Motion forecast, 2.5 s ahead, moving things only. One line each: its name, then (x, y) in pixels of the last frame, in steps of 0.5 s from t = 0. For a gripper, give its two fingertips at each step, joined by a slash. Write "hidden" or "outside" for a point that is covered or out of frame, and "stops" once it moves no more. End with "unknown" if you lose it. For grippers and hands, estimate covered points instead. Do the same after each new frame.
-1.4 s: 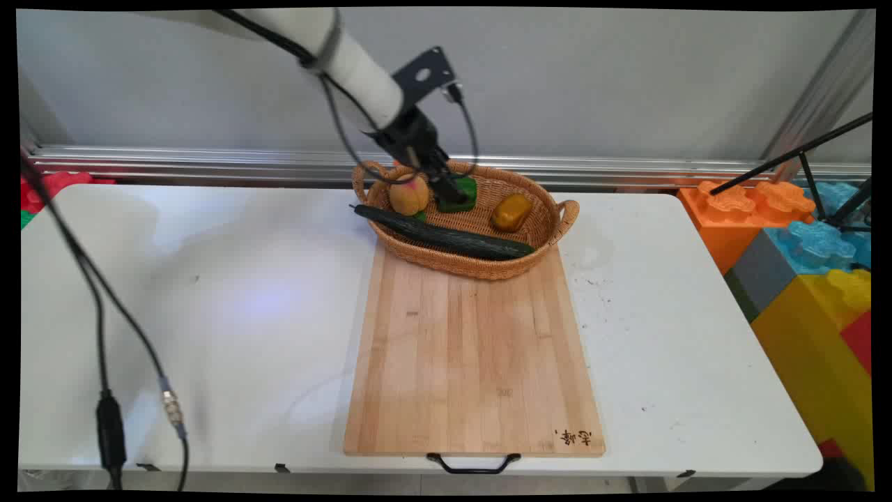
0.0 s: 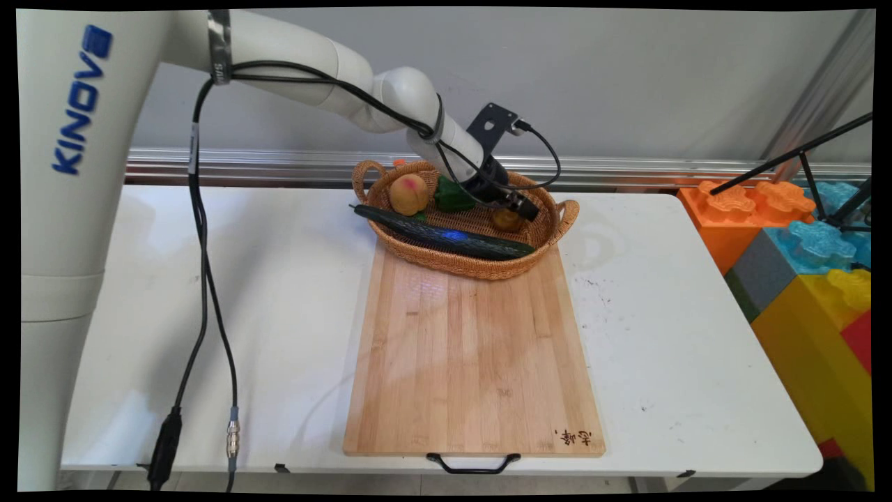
yellow-brown potato: (511, 212) (513, 205) (515, 198) (521, 224) (521, 279) (505, 311)
robot gripper: (534, 219)/(514, 205) (533, 213)/(515, 199) (533, 206)/(517, 192) (537, 236)/(522, 219) (535, 295)/(521, 275) (514, 332)/(503, 308)

